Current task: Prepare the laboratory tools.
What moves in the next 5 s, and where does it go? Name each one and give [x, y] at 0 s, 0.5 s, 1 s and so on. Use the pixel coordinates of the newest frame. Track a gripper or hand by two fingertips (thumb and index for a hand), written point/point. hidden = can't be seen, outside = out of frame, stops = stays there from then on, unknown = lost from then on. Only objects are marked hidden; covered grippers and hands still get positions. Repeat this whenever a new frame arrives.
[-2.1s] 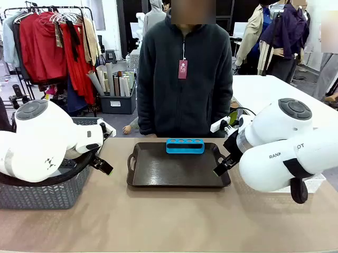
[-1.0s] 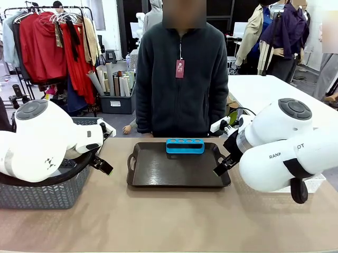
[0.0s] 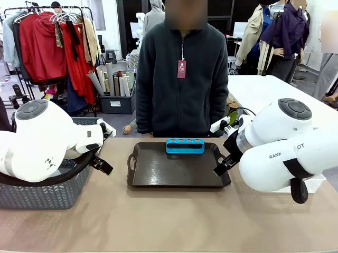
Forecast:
robot's left gripper: [109, 174]/[93, 163] [113, 175]/[98, 164] [110, 165]/[94, 154] [112, 167]/[96, 156] [120, 165]/[107, 155] [109, 143]/[99, 133] [92, 126]/[83, 114] [93, 126]/[84, 115] [89, 118]/[83, 106] [72, 93]/[67, 80] [69, 88]/[63, 76]
robot's right gripper: [227, 157]/[211, 168] [235, 155]/[219, 169] [236, 156]/[220, 171] [237, 156]/[221, 171] [222, 154]/[207, 168] [228, 127]/[214, 137] [251, 106]/[239, 113] [254, 105]/[242, 112] [245, 94]/[238, 103] [255, 74]/[250, 82] [263, 71]/[258, 78]

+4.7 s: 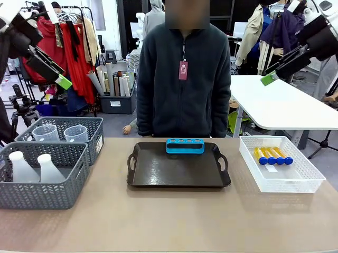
yellow test tube with blue cap: [260, 156] [260, 156] [260, 156] [260, 156] [259, 154] [254, 140] [231, 107] [193, 67] [182, 41] [181, 24] [182, 12]
hand on the right: outside [215, 146]/[220, 153] [237, 147]/[244, 149] [255, 149]/[264, 150] [256, 157]/[266, 161] [250, 140]/[261, 141] [228, 100]/[236, 98] [193, 60]/[193, 53] [181, 31]/[180, 24] [182, 15]/[180, 10] [186, 5]/[184, 3]
robot's left gripper: [69, 87]/[63, 74] [69, 89]/[63, 77] [70, 89]/[64, 77] [70, 89]/[64, 77] [69, 90]/[63, 78] [44, 105]/[37, 89] [33, 118]/[24, 105] [35, 117]/[25, 104] [58, 121]/[40, 114] [72, 128]/[51, 124] [74, 130]/[54, 126]

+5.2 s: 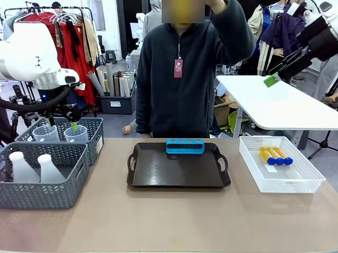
yellow test tube with blue cap: [182, 7] [183, 18] [191, 73] [197, 113] [198, 136] [198, 140] stops
yellow test tube with blue cap: [268, 156] [268, 156] [268, 156] [268, 156] [268, 156] [268, 156] [268, 156] [268, 156] [265, 152] [246, 125] [209, 76]
clear plastic measuring cup: [77, 140] [77, 140] [77, 140] [77, 140] [77, 140] [78, 139] [78, 138] [76, 133] [70, 107] [70, 92] [71, 87]
hand on the left: [152, 149]/[147, 155] [152, 149]/[148, 155] [154, 149]/[150, 156] [158, 148]/[154, 155] [162, 146]/[158, 153] [165, 145]/[161, 152] [166, 146]/[162, 153] [164, 144]/[160, 151] [161, 143]/[157, 150] [160, 144]/[155, 151] [159, 146]/[155, 153]
hand on the right: [187, 1]/[185, 0] [185, 8]/[184, 1] [193, 65]/[192, 59] [197, 105]/[196, 105] [196, 126]/[200, 130] [203, 119]/[214, 125] [214, 119]/[220, 124] [262, 149]/[273, 149] [263, 156]/[273, 158] [242, 126]/[251, 125] [203, 69]/[211, 64]
robot's left gripper: [74, 130]/[54, 125] [78, 137]/[59, 132] [81, 137]/[62, 133] [84, 141]/[64, 138] [84, 145]/[65, 143] [79, 145]/[69, 144] [75, 145]/[72, 144] [72, 138]/[69, 137] [61, 110]/[58, 109] [55, 91]/[53, 90] [56, 92]/[54, 91]

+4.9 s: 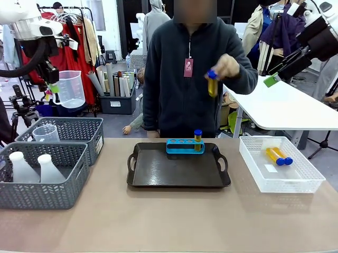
yellow test tube with blue cap: [212, 84] [197, 45] [189, 13] [193, 4] [196, 3] [193, 42] [189, 92] [189, 125] [190, 140] stops
clear plastic measuring cup: [69, 89] [80, 79] [99, 64] [125, 67] [147, 85] [162, 101] [168, 112] [167, 111] [162, 106] [163, 108] [174, 114]
hand on the left: [159, 146]/[155, 153] [159, 148]/[154, 154] [158, 149]/[154, 156] [157, 150]/[153, 156] [157, 150]/[153, 157] [158, 149]/[153, 156] [158, 147]/[154, 154] [159, 147]/[155, 153] [160, 146]/[156, 153] [163, 145]/[159, 152] [166, 145]/[162, 152]
hand on the right: [206, 77]/[214, 73] [191, 36]/[199, 28] [190, 6]/[195, 3] outside outside [191, 42]/[189, 35] [189, 84]/[188, 79] [191, 112]/[189, 119] [189, 129]/[191, 134] [196, 114]/[202, 121] [224, 119]/[231, 123]
robot's left gripper: [56, 92]/[54, 91] [62, 86]/[61, 85] [82, 67]/[82, 65] [109, 70]/[109, 68] [132, 87]/[133, 85] [148, 103]/[149, 101] [153, 113]/[154, 112] [152, 112]/[152, 110] [146, 107]/[147, 105] [147, 108]/[148, 106] [158, 114]/[159, 112]

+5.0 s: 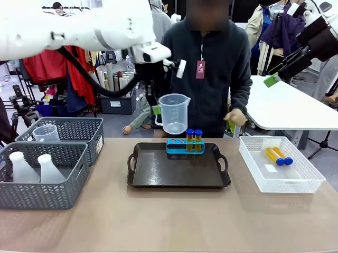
yellow test tube with blue cap: [275, 156] [274, 156] [271, 154] [269, 143] [232, 89] [200, 46] [191, 18] [189, 7] [188, 4] [186, 11] [184, 47]
clear plastic measuring cup: [174, 114] [191, 132] [200, 149] [203, 161] [202, 163] stops
hand on the left: [166, 145]/[162, 152] [163, 144]/[159, 151] [160, 145]/[156, 152] [158, 147]/[153, 154] stops
hand on the right: [224, 119]/[231, 123] [257, 147]/[268, 150] [269, 155]/[281, 158] [268, 142]/[279, 143] [233, 86]/[239, 82] [198, 42]/[201, 33] [190, 10]/[192, 5] [193, 2]/[196, 0] [194, 1]/[198, 0] [189, 5]/[190, 1] [185, 40]/[183, 34]
robot's left gripper: [158, 114]/[159, 112] [178, 133]/[178, 131] [188, 149]/[188, 147] [190, 159]/[190, 157] [189, 161]/[190, 158] [188, 160]/[191, 152] [181, 146]/[185, 135] [168, 129]/[173, 118] [139, 113]/[143, 104] [111, 104]/[106, 95] [94, 109]/[84, 100]

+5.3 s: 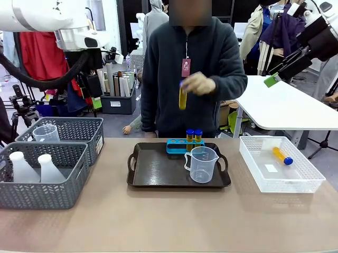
yellow test tube with blue cap: [183, 95] [182, 120] [182, 140] stops
yellow test tube with blue cap: [283, 156] [283, 156] [283, 156] [283, 156] [283, 156] [283, 156] [281, 156] [277, 155] [259, 132] [228, 94] [202, 62]
white plastic conical flask: [51, 173] [51, 173] [51, 173] [51, 173] [51, 173] [51, 173] [52, 172] [55, 165] [61, 124] [76, 86] [94, 71]
hand on the left: [156, 147]/[152, 154] [158, 146]/[154, 153] [160, 145]/[156, 152] [164, 144]/[160, 151] [166, 143]/[162, 150] [166, 144]/[162, 151] [165, 144]/[161, 151] [165, 144]/[160, 151] [162, 145]/[158, 152] [160, 146]/[155, 153] [158, 147]/[154, 153]
hand on the right: [183, 90]/[181, 84] [182, 112]/[182, 112] [183, 125]/[185, 130] [194, 117]/[197, 120] [219, 123]/[222, 126] [255, 135]/[265, 138] [273, 151]/[287, 155] [274, 156]/[285, 160] [258, 127]/[267, 131] [230, 87]/[235, 86] [205, 59]/[205, 51]
robot's left gripper: [97, 107]/[88, 98] [86, 123]/[70, 115] [68, 136]/[47, 131] [62, 154]/[37, 152] [56, 159]/[31, 159] [57, 163]/[36, 162] [53, 165]/[42, 164] [55, 156]/[44, 156] [55, 113]/[46, 111] [79, 69]/[71, 67] [91, 59]/[85, 56]

